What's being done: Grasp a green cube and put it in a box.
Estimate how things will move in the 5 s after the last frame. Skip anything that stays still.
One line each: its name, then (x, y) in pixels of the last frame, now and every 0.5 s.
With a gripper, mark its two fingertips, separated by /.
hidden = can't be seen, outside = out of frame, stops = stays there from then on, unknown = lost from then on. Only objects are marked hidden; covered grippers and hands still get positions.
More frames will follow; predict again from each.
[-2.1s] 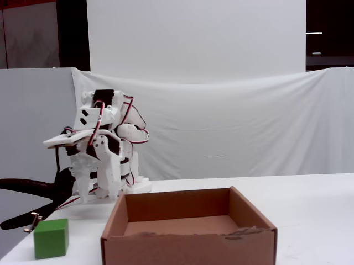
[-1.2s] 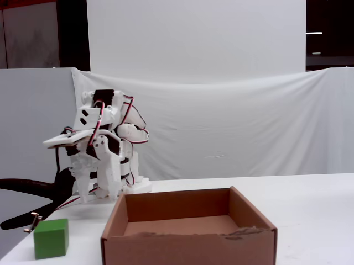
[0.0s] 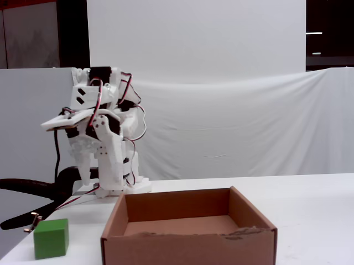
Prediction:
green cube: (51, 239) (51, 239) (51, 239) (51, 239) (51, 239) (51, 239) (51, 239) (52, 239) (52, 239) (72, 224) (104, 199)
gripper: (80, 199)/(91, 198) (44, 190)/(50, 191) (21, 203)/(26, 206) (12, 220)/(23, 222) (14, 230)/(32, 232) (3, 239)/(29, 241) (6, 257)/(33, 258) (14, 264)/(40, 264) outside (23, 257)/(33, 257) (56, 190)/(65, 190)

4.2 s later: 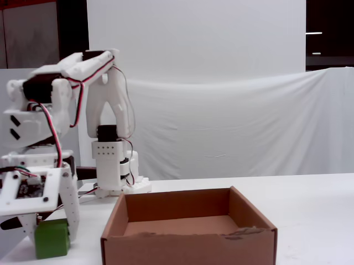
green cube: (53, 239) (85, 214) (117, 189) (143, 173) (145, 189) (145, 205) (155, 212) (158, 220) (154, 222) (148, 222) (148, 222)
gripper: outside (34, 229)/(43, 229) (86, 178)/(94, 178) (129, 188)/(136, 187) (131, 208)/(138, 207) (131, 226)/(139, 225) (142, 235)/(150, 233) (145, 241)/(159, 239) (109, 229)/(126, 227) (73, 222)/(84, 222) (81, 220)/(90, 220)

